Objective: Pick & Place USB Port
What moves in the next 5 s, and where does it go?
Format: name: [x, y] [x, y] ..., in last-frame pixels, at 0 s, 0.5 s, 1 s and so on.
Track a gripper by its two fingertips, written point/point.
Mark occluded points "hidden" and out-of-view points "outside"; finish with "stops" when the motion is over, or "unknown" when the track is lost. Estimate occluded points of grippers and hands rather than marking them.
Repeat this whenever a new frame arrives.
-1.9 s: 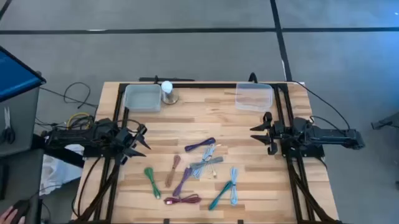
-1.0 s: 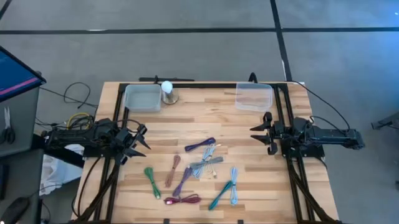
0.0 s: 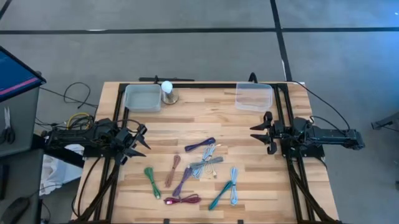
robot's left gripper: [150, 149]/[146, 156] [150, 149]/[145, 156] [150, 146]/[146, 153] [156, 129]/[155, 136] [157, 127]/[156, 134] stops
robot's right gripper: [250, 134]/[250, 129] [250, 134]/[250, 129] [250, 134]/[250, 129] [250, 131]/[250, 125] [249, 127]/[249, 122] [242, 126]/[243, 122] [229, 131]/[230, 127] [213, 142]/[213, 137] [207, 146]/[207, 142] [204, 142]/[204, 139] [205, 137]/[205, 137]

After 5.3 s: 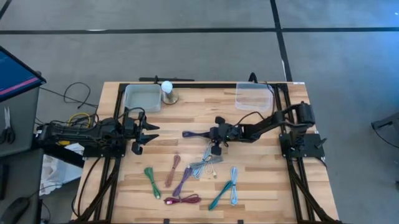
dark purple USB cable: [198, 134] [205, 127] [215, 125] stops
robot's right gripper: [204, 136]/[204, 136] [212, 123]/[212, 123] [229, 111]/[229, 111] [231, 125]/[231, 124] [226, 131]/[228, 125] [224, 133]/[225, 129] [223, 132]/[224, 128] [223, 129]/[223, 129] [222, 122]/[222, 122] [226, 125]/[226, 125] [223, 130]/[225, 123]

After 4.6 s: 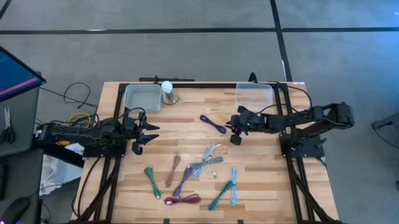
dark purple USB cable: [213, 124] [213, 124] [215, 119] [218, 113] [228, 106] [246, 96] [250, 96] [251, 98] stops
robot's right gripper: [225, 126]/[226, 124] [223, 132]/[226, 125] [221, 132]/[221, 129] [222, 126]/[222, 125] [238, 110]/[238, 110] [257, 103]/[257, 103] [259, 104]/[260, 104] [258, 107]/[261, 103] [255, 101]/[260, 96] [241, 111]/[242, 107] [232, 119]/[232, 114]

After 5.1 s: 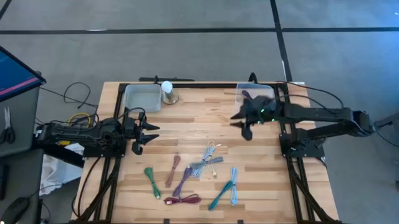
gray USB cable: [206, 162] [206, 162] [206, 162] [206, 161] [211, 153] [229, 129] [242, 103] [249, 94] [252, 95] stops
robot's right gripper: [229, 126]/[230, 121] [223, 151]/[222, 143] [221, 164]/[220, 156] [219, 160]/[218, 159] [222, 155]/[222, 154] [240, 131]/[240, 130] [254, 108]/[254, 107] [260, 101]/[261, 101] [261, 105]/[262, 104] [260, 103]/[265, 98] [246, 104]/[250, 98]

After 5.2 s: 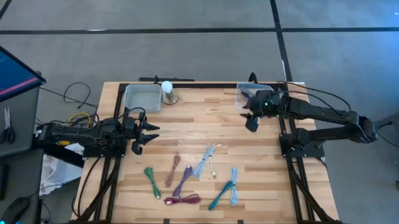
robot's right gripper: [240, 115]/[242, 109] [231, 135]/[231, 129] [233, 161]/[232, 155] [239, 174]/[238, 169] [234, 176]/[234, 171] [233, 172]/[233, 172] [233, 171]/[233, 171] [235, 172]/[235, 169] [232, 174]/[231, 171] [227, 169]/[227, 166] [228, 174]/[232, 170]

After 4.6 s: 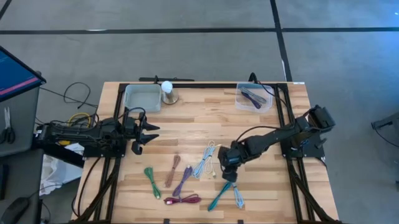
light blue USB cable: [235, 189] [235, 189] [237, 187] [239, 184] [235, 168] [221, 133] [221, 126] [218, 123] [208, 119] [191, 116] [180, 112]
robot's left gripper: [160, 129]/[159, 135] [160, 129]/[160, 136] [163, 131]/[162, 138] [163, 131]/[162, 137] [162, 128]/[161, 135] [162, 127]/[161, 134] [164, 116]/[165, 122] [164, 110]/[165, 116] [175, 109]/[176, 115] stops
robot's right gripper: [226, 169]/[227, 166] [229, 176]/[234, 172] [230, 179]/[235, 176] [233, 174]/[233, 174] [233, 153]/[233, 153] [221, 130]/[221, 130] [220, 120]/[220, 120] [228, 117]/[228, 117] [208, 115]/[208, 115] [190, 112]/[190, 112] [177, 106]/[177, 106]

